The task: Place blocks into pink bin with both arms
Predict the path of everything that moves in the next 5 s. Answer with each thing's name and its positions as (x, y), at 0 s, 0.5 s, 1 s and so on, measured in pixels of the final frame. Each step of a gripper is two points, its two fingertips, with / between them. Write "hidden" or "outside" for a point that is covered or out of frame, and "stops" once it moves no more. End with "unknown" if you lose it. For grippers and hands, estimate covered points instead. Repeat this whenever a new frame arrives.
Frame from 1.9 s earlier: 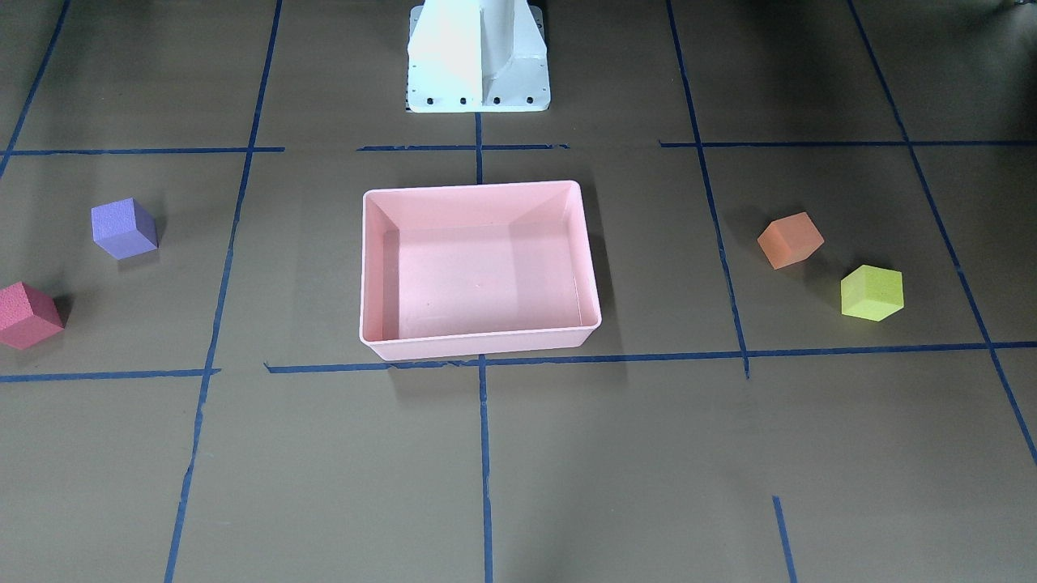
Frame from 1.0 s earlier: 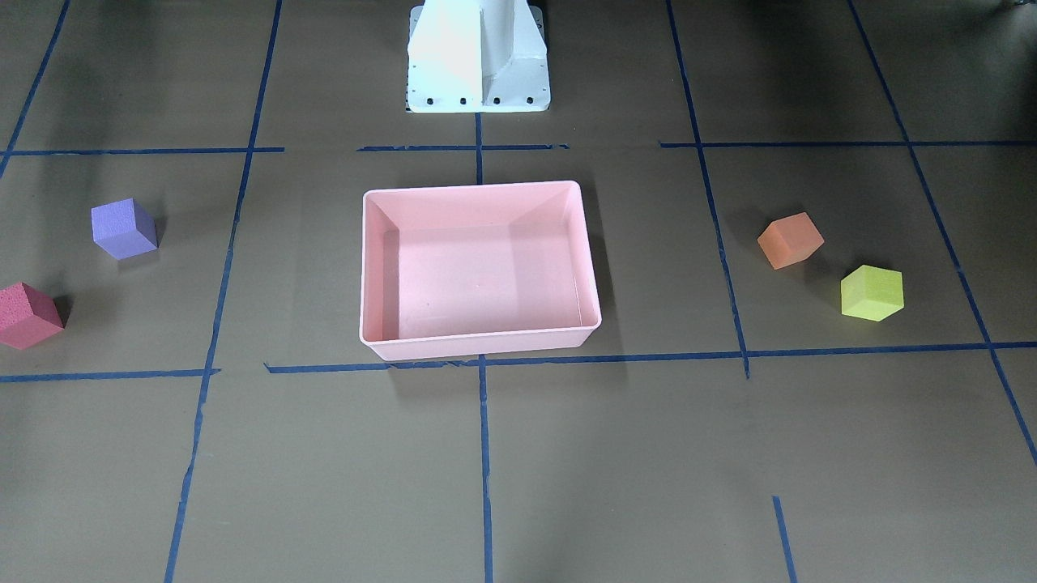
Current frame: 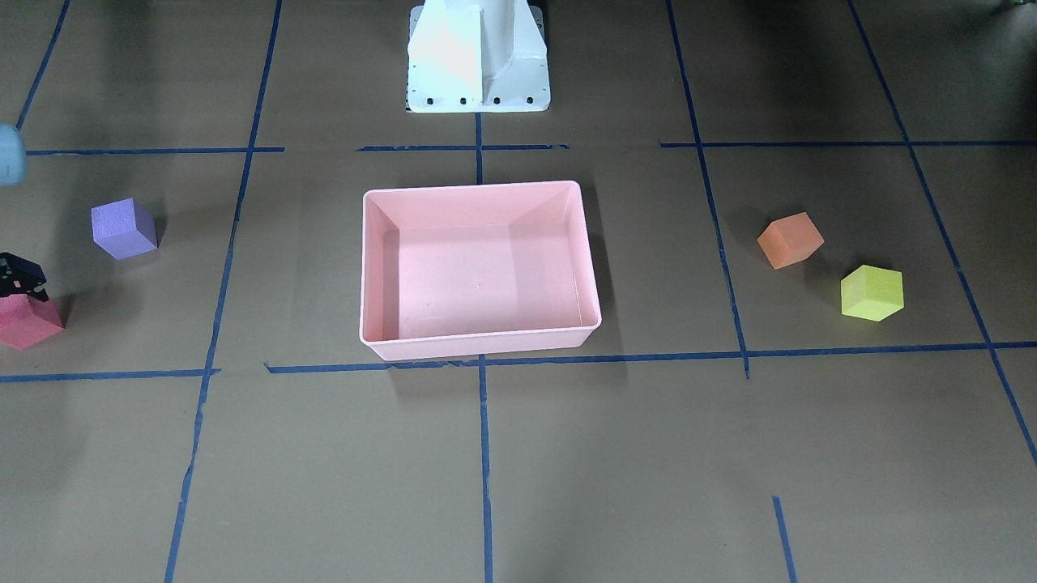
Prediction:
red foam block: (26, 316) (38, 322) (77, 324) (222, 306) (352, 287) (446, 277) (440, 289) (435, 301) stops
yellow foam block: (872, 293) (872, 293) (872, 293) (872, 293) (872, 293) (872, 293) (872, 293) (872, 293) (868, 294) (864, 294) (847, 293)
robot's left gripper: outside outside outside outside outside outside/(1007, 185) (996, 268)/(935, 251) (930, 294)/(874, 282) (902, 291)/(849, 279) (888, 290)/(837, 279) (867, 294)/(834, 287)
robot's right gripper: (44, 296)/outside (54, 306)/(10, 327) (94, 316)/(50, 333) (253, 298)/(209, 307) (416, 259)/(374, 259) (466, 234)/(404, 232) (392, 230)/(321, 235) (303, 235)/(227, 249) (291, 237)/(215, 250) (277, 239)/(201, 254) (216, 251)/(136, 270)

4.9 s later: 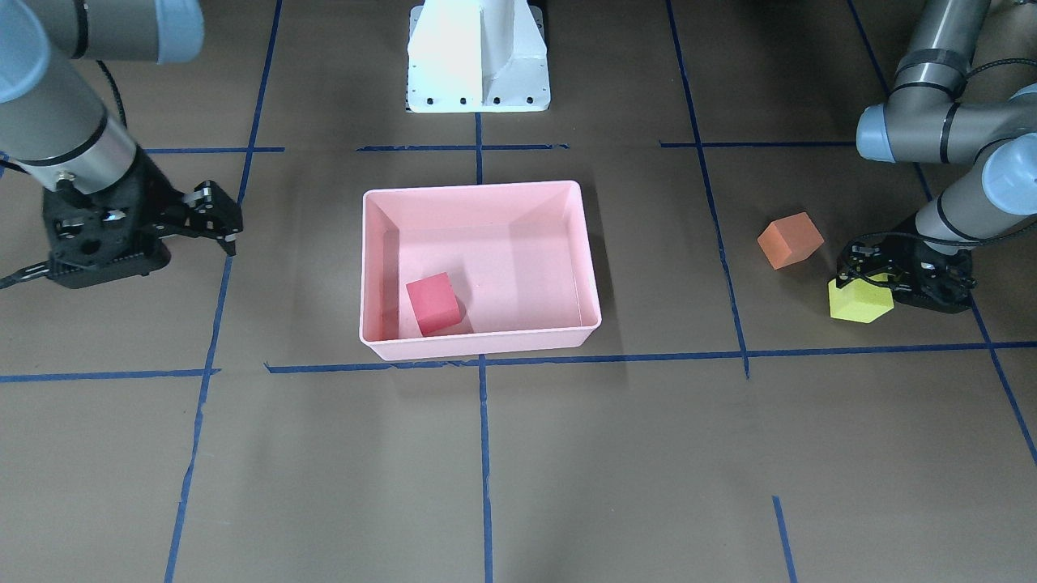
yellow foam block: (860, 295) (776, 286) (692, 277) (561, 240) (545, 251) (538, 261) stops
purple foam block: hidden hidden (125, 228) (125, 228) (125, 228) (125, 228) (125, 228) (152, 227) (200, 225) (248, 222) (349, 228)
robot's left gripper: (869, 292)/(836, 285) (834, 308)/(800, 304) (705, 270)/(669, 272) (567, 228)/(532, 230) (566, 216)/(505, 220) (565, 213)/(504, 217) (565, 213)/(504, 216) (568, 213)/(507, 216) (615, 211)/(553, 208) (710, 234)/(648, 219) (818, 237)/(757, 217)
robot's right gripper: (231, 248)/(152, 267) (121, 247)/(41, 273) (44, 201)/outside (26, 186)/outside (84, 203)/(16, 223) (125, 215)/(63, 233) (142, 219)/(82, 236) (155, 229)/(111, 242) (184, 223)/(144, 235) (267, 225)/(224, 232) (388, 196)/(343, 197)

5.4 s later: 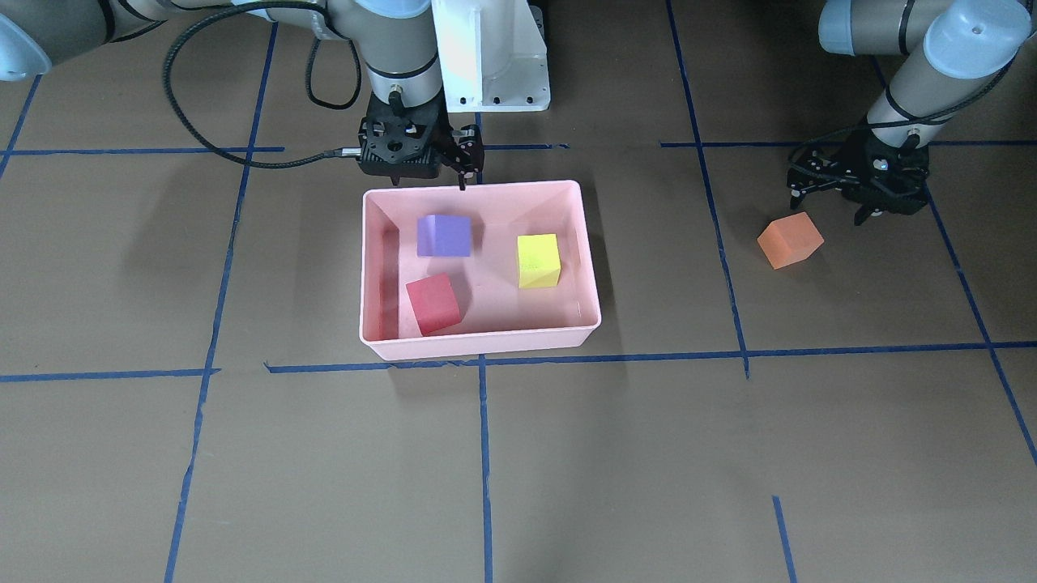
purple foam block: (444, 235) (425, 246) (412, 254) stops
orange foam block: (789, 240) (789, 240) (789, 240) (789, 240) (791, 240) (780, 231) (732, 221) (649, 216) (538, 226) (448, 236) (454, 240)
robot's left gripper: (850, 223)/(792, 208) (852, 210)/(798, 217) (836, 208)/(785, 217) (822, 228)/(772, 237) (810, 235)/(761, 241) (781, 227)/(748, 230) (749, 216)/(715, 219) (650, 205)/(611, 208) (533, 207)/(487, 212) (601, 205)/(537, 202) (763, 239)/(696, 227)
robot's right gripper: (457, 183)/(399, 180) (447, 185)/(383, 185) (422, 182)/(357, 184) (414, 184)/(349, 185) (410, 184)/(345, 185) (406, 185)/(341, 187) (365, 191)/(297, 199) (252, 201)/(178, 217) (96, 202)/(14, 228) outside outside

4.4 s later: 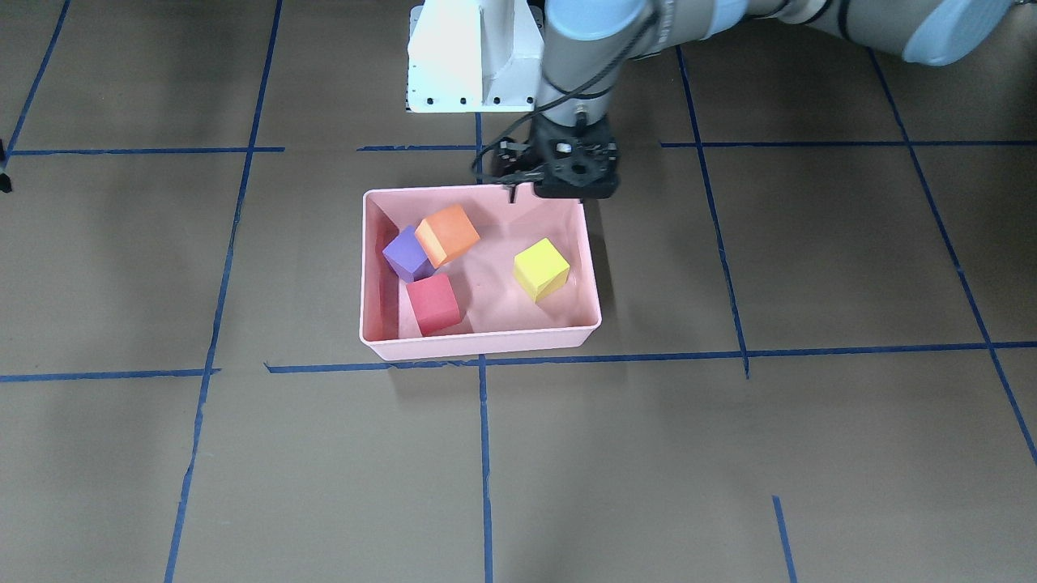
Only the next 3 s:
robot's left gripper: (576, 203)/(513, 202) (729, 233)/(663, 222) (944, 256)/(872, 238) outside outside outside outside
robot's right gripper: (5, 187)/outside outside outside outside stops

